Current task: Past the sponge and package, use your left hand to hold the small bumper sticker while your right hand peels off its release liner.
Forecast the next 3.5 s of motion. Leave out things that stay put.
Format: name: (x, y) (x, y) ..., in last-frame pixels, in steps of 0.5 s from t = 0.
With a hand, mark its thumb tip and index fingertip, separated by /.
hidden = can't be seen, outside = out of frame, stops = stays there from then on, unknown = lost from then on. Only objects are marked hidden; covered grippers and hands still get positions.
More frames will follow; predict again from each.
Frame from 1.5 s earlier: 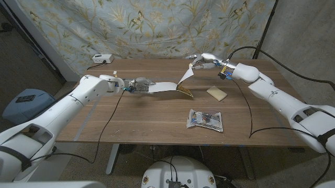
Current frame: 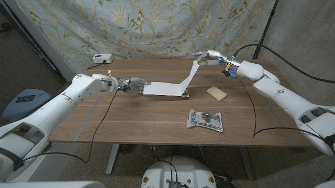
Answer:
white release liner: (166, 89) (165, 89) (164, 90) (163, 90) (162, 90) (161, 90) (159, 92) (158, 95)
yellow and white bumper sticker: (188, 80) (191, 79) (193, 79) (194, 79) (196, 78) (197, 77) (199, 76) (201, 76)
left robot hand: (151, 84)/(147, 86) (150, 84)/(147, 86) (149, 84)/(146, 87) (148, 85)/(144, 87) (147, 85)/(143, 87) (146, 85)/(142, 87) stops
right robot hand: (198, 64)/(196, 61) (200, 63)/(198, 60) (203, 63)/(200, 60) (205, 62)/(202, 59) (207, 61)/(204, 58) (208, 60)/(206, 57) stops

